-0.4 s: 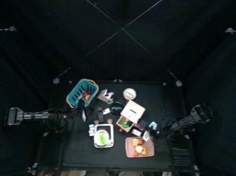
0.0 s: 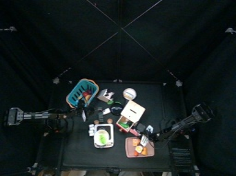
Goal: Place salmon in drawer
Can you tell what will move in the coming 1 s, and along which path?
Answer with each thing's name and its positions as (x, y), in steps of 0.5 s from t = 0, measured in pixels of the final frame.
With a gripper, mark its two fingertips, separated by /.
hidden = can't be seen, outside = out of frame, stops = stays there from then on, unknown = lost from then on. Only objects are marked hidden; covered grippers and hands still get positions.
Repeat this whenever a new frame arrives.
pink salmon piece: (135, 132) (126, 126) (125, 122)
robot's right gripper: (137, 138)/(139, 134) (128, 131)/(131, 127) (126, 128)/(129, 124)

